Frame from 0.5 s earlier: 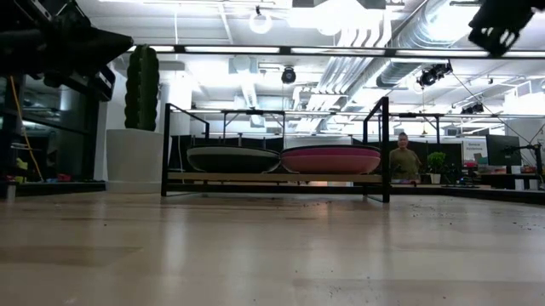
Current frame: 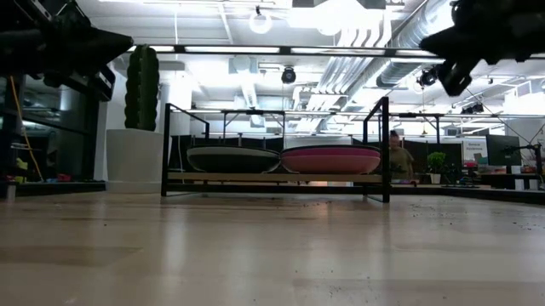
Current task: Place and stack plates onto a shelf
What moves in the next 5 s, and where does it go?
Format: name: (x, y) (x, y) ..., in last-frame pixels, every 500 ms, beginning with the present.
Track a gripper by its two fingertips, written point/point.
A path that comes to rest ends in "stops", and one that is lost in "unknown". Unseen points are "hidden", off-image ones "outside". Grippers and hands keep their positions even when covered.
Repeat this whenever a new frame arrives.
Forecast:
robot's left gripper: (133, 44)/(133, 44) (133, 44)/(133, 44) (133, 44)/(133, 44) (133, 45)/(133, 45) (133, 45)/(133, 45) (133, 52)/(133, 52) (132, 65)/(132, 65) stops
robot's right gripper: (422, 41)/(422, 41) (436, 62)/(436, 62) (437, 66)/(437, 66) stops

